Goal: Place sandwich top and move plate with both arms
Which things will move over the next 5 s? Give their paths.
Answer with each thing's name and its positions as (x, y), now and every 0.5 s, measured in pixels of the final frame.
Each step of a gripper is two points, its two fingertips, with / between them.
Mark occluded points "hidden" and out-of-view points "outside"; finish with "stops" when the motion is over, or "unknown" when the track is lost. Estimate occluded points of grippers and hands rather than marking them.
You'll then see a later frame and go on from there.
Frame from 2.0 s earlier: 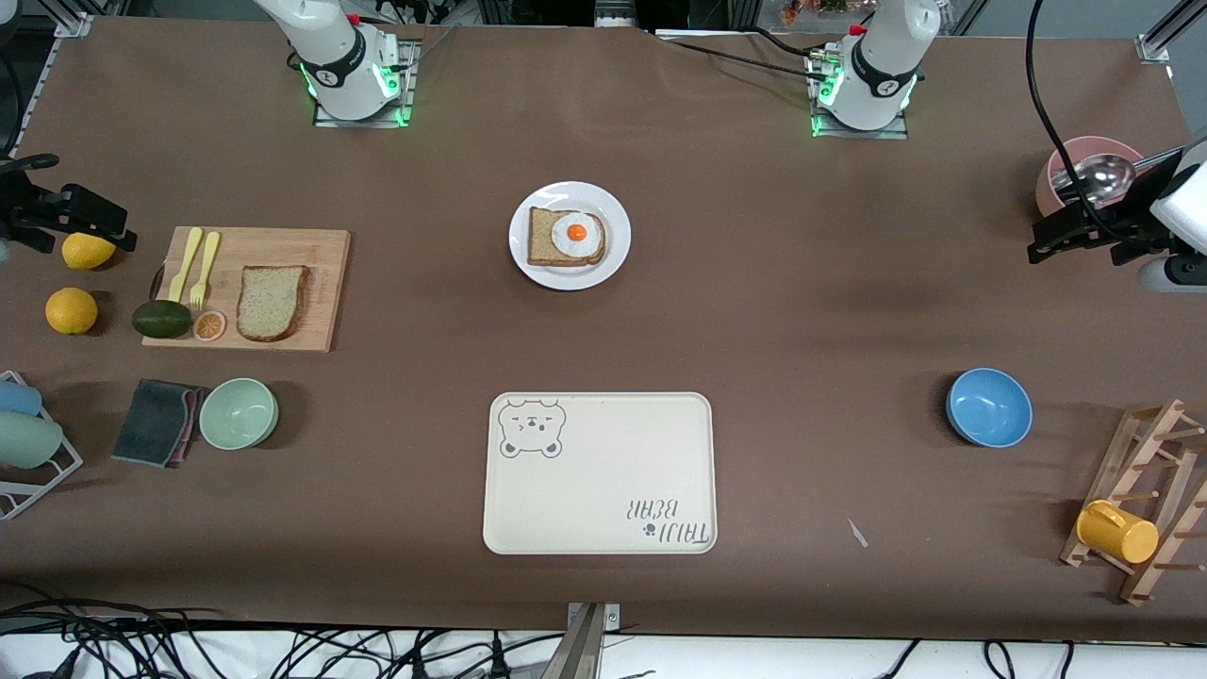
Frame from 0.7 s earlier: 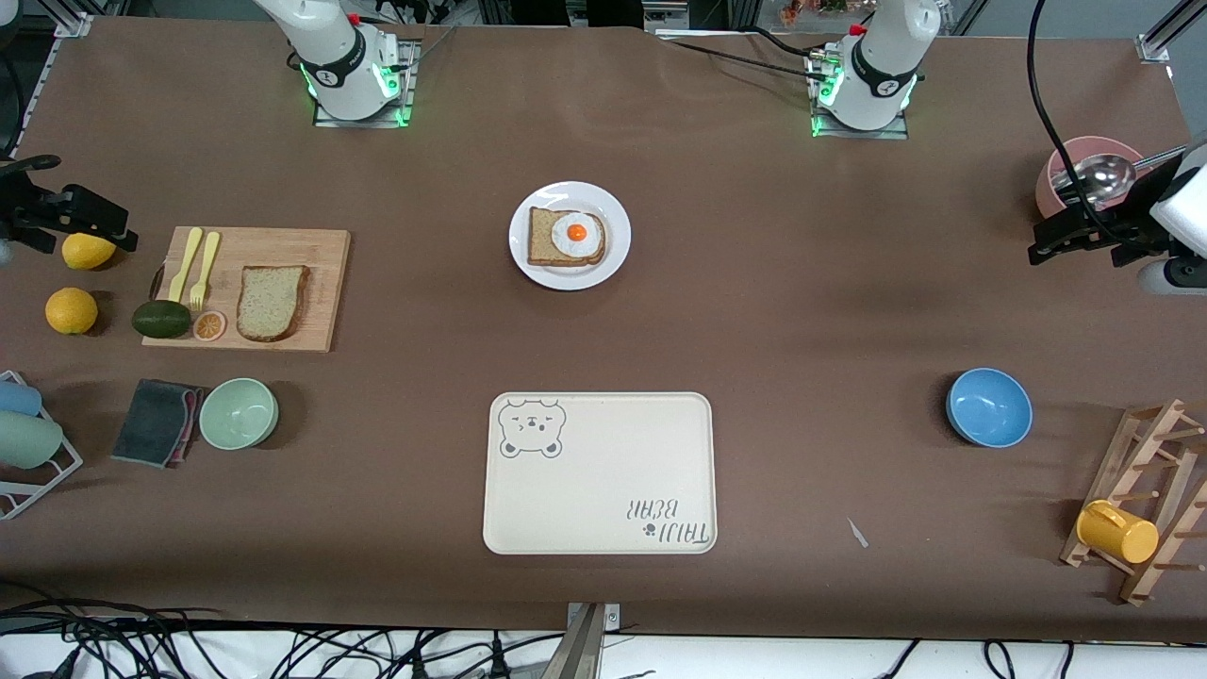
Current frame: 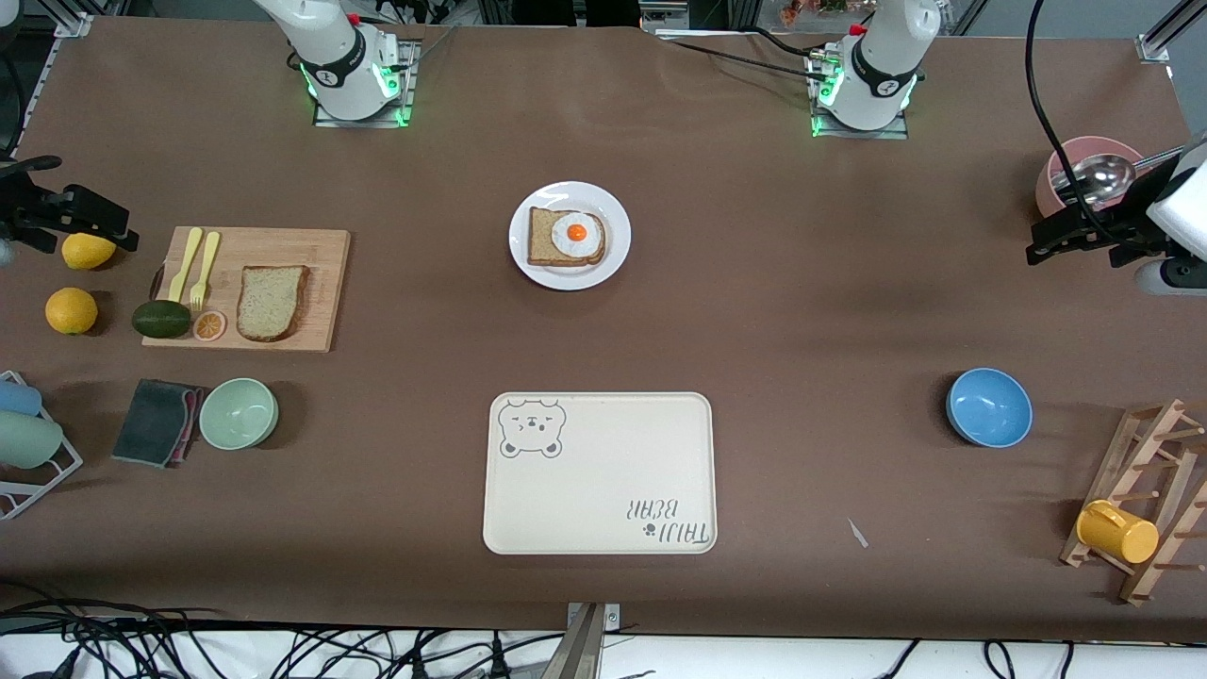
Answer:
robot's right gripper: (56, 246)/(132, 244) (61, 244)/(136, 243) (105, 262)/(173, 261) (179, 312)/(242, 317) (238, 315)/(287, 330) (266, 327)/(299, 339) (275, 327)/(299, 335) (282, 330)/(285, 331) (282, 331)/(284, 332) (344, 317)/(346, 318) (469, 279)/(471, 279)

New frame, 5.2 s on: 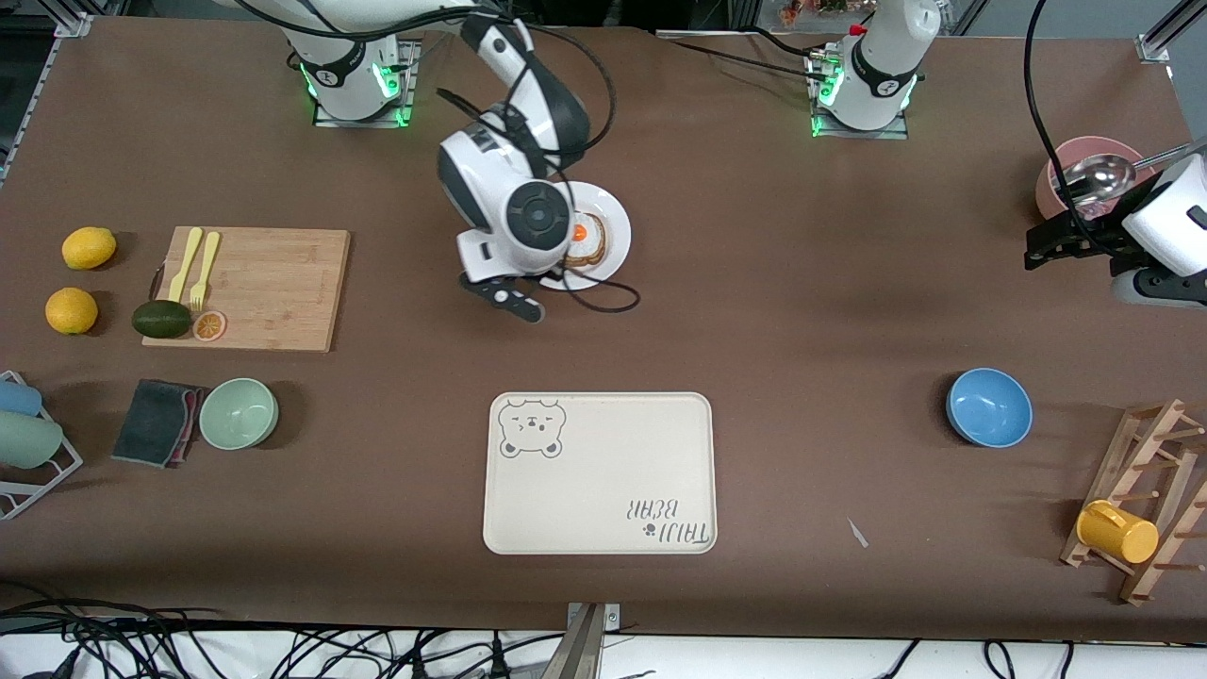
robot's left gripper: (1029, 261)/(1109, 267) (1030, 261)/(1109, 268) (1029, 261)/(1108, 268) (1031, 260)/(1110, 269) (1024, 260)/(1102, 271) (967, 268)/(1038, 284) (939, 279)/(1009, 294) (836, 294)/(889, 306) (777, 296)/(823, 306) (742, 296)/(787, 305) (695, 297)/(735, 309)
robot's right gripper: (518, 263)/(520, 264) (565, 236)/(567, 237) (571, 250)/(575, 252) (552, 256)/(591, 276) (416, 287)/(477, 303) (246, 294)/(314, 299) (165, 291)/(232, 291) (135, 275)/(205, 270) (107, 251)/(176, 248) (83, 233)/(158, 232) (78, 226)/(149, 227)

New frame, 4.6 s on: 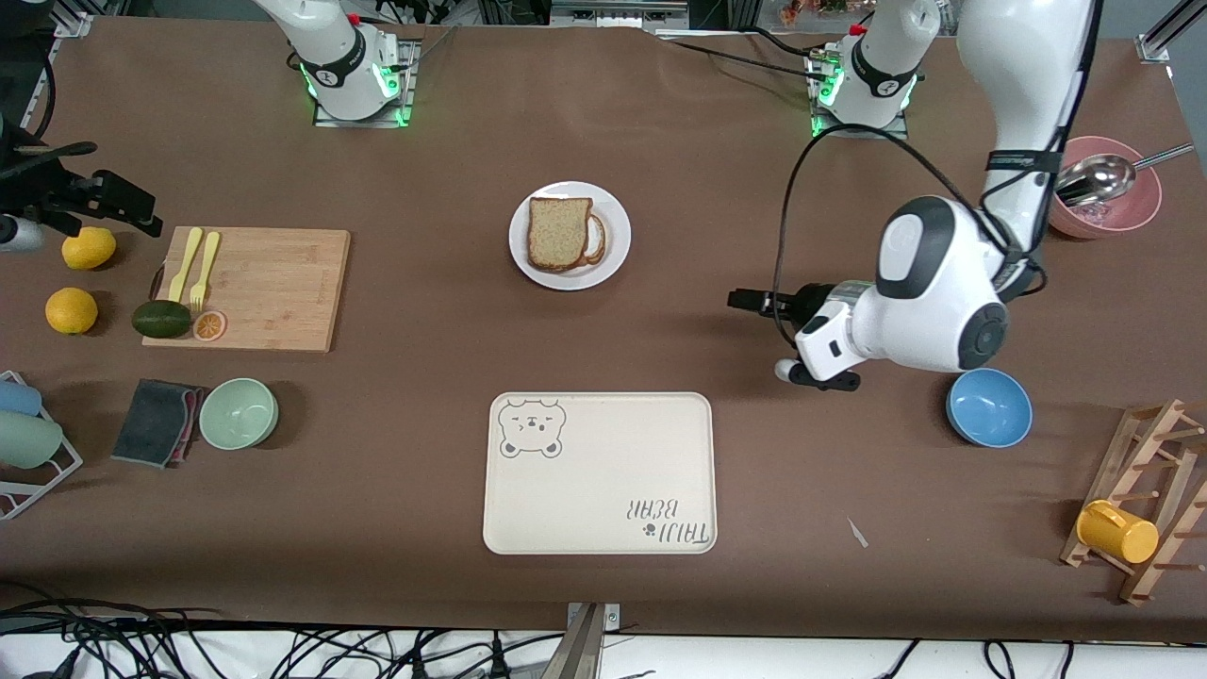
robot's left gripper: (731, 298)/(775, 307) (688, 291)/(726, 305) (653, 270)/(677, 294) (631, 263)/(654, 287) (614, 251)/(633, 272) (613, 250)/(633, 271) (612, 242)/(630, 262) (608, 237)/(623, 253) (603, 234)/(609, 241) (605, 237)/(606, 238) (611, 254)/(612, 255)

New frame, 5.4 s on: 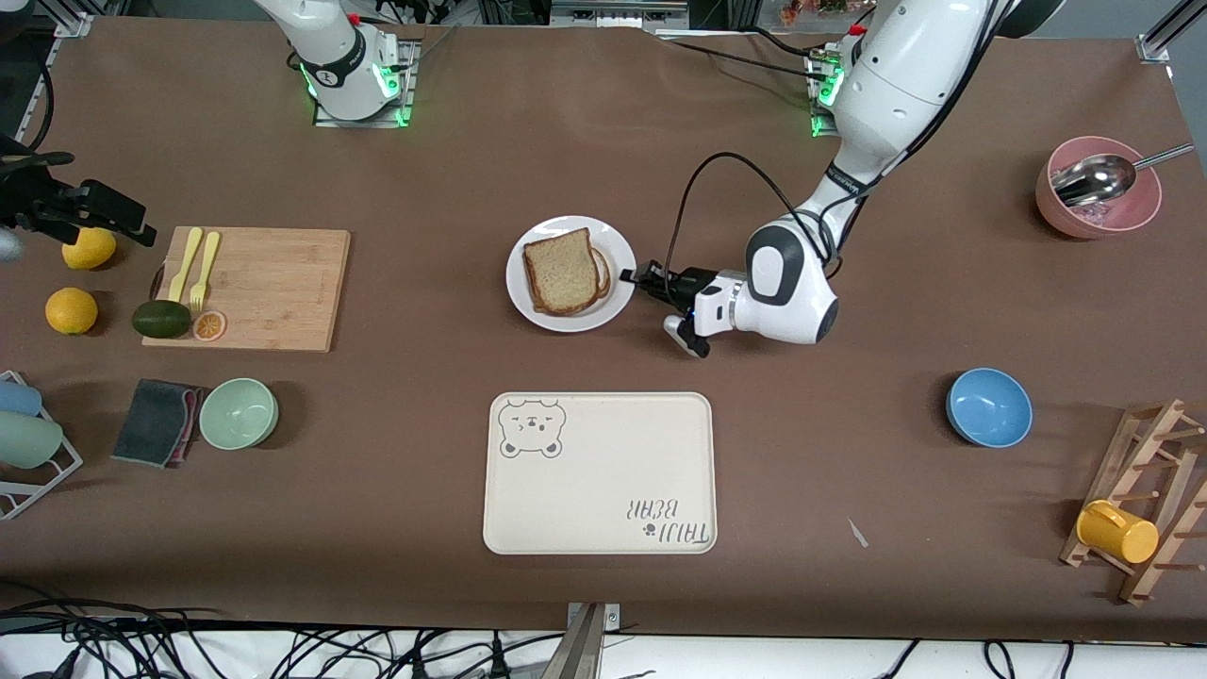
plain bread slice: (560, 270) (557, 303) (564, 346) (578, 384) (594, 437) (590, 453) (585, 468) stops
white plate: (570, 274) (566, 303) (573, 345) (588, 381) (601, 433) (598, 448) (592, 463) stops
toast with fried egg: (570, 275) (566, 305) (572, 346) (586, 383) (601, 433) (598, 449) (592, 463) stops
robot's left gripper: (621, 275)/(622, 276) (620, 299)/(622, 300) (628, 334)/(629, 335) (641, 368)/(642, 368) (654, 415)/(655, 415) (650, 431)/(651, 431) (639, 438)/(640, 438) (640, 443)/(646, 443) (642, 451)/(659, 450) (671, 463)/(695, 462) (744, 462)/(786, 466)

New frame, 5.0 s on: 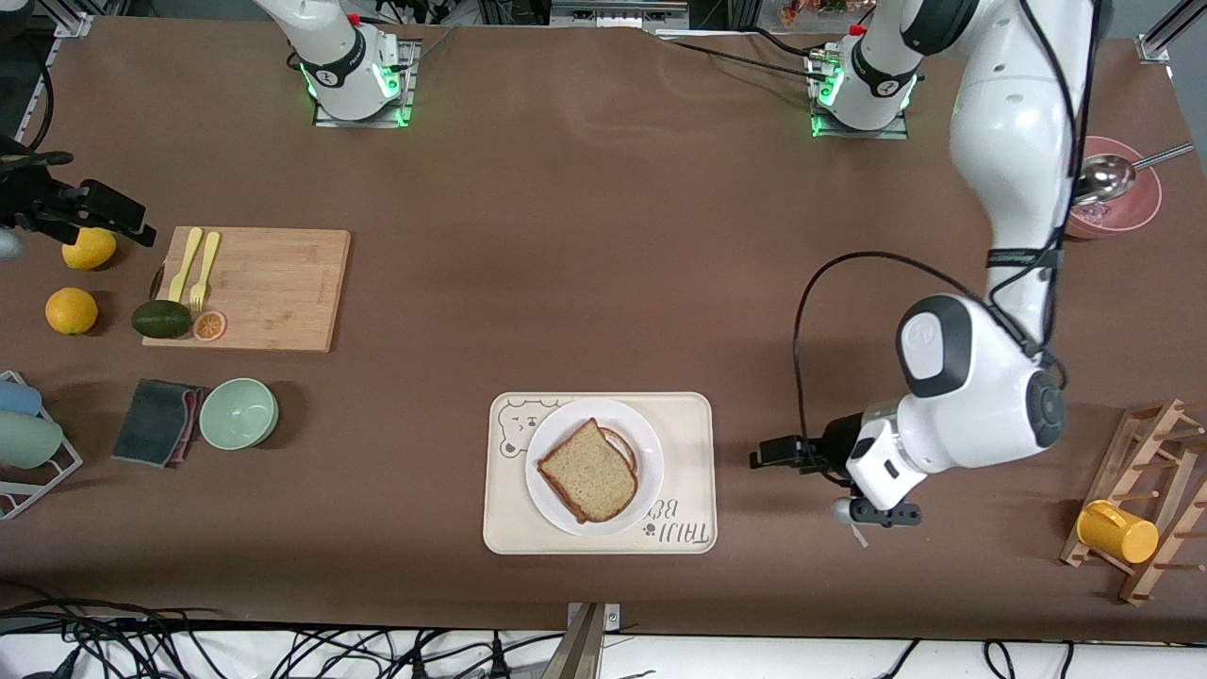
robot's left gripper: (752, 459)/(797, 465) (871, 406)/(934, 419) (953, 365)/(1024, 374) (982, 309)/(1057, 318) (978, 267)/(1051, 276) (1024, 264)/(1100, 270) (1052, 272)/(1129, 274) (1059, 269)/(1137, 271) (1053, 268)/(1132, 272) (1053, 267)/(1132, 272) (1073, 278)/(1155, 281)

